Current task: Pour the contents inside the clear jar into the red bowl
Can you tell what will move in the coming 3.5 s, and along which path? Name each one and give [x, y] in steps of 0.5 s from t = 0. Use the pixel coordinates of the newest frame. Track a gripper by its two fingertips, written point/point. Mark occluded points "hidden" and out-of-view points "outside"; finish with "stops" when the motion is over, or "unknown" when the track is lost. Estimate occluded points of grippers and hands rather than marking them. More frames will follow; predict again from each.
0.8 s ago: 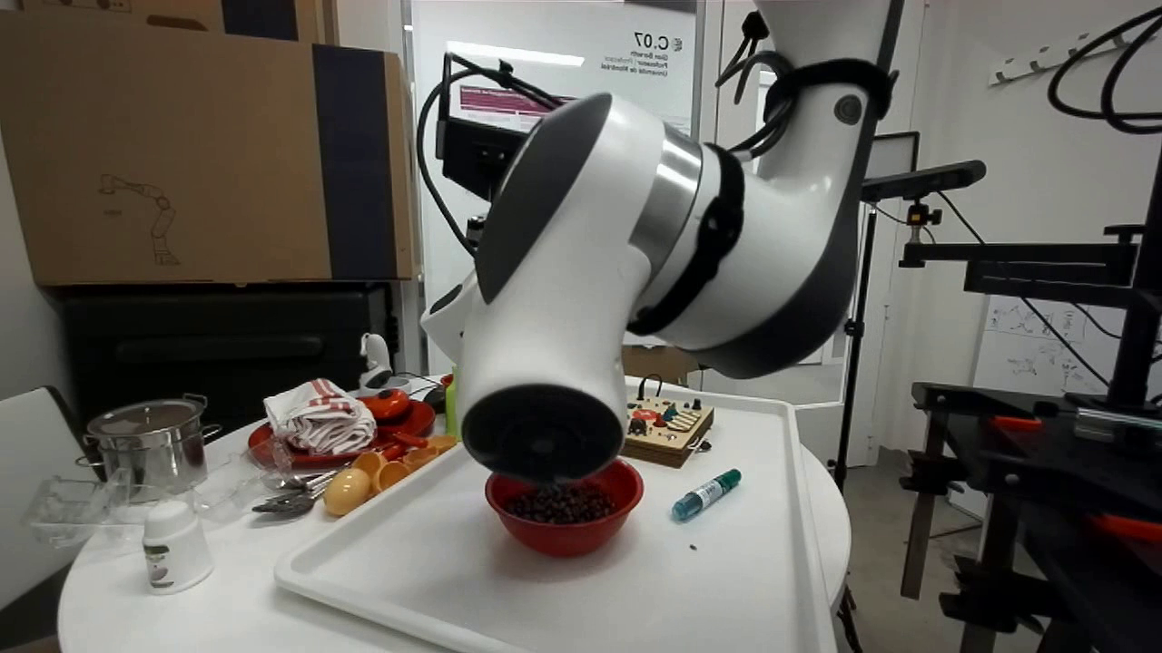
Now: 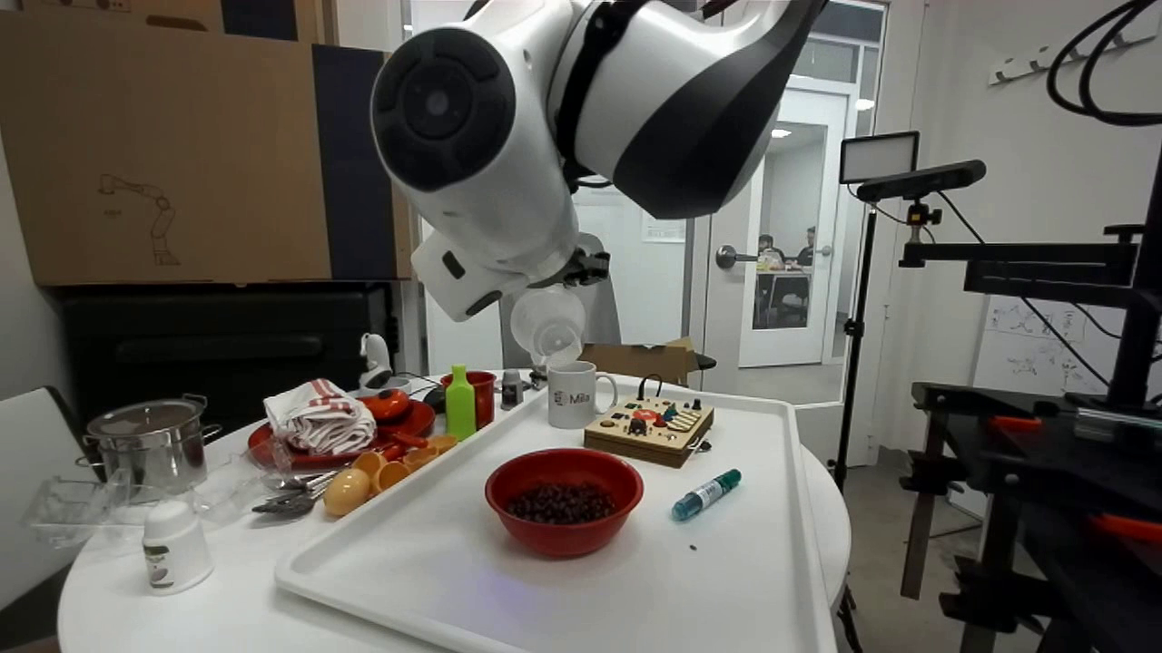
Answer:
clear plastic measuring cup: [548, 325] [568, 355] [570, 378] [561, 388] [551, 397] [540, 413] [535, 427] [528, 430]
gripper: [542, 277]/[563, 280] [575, 311]/[593, 314] [590, 342]/[605, 347] [587, 350]/[598, 357] [581, 369]/[589, 377] [576, 392]/[583, 401] [567, 394]/[574, 404] [560, 383]/[576, 409]

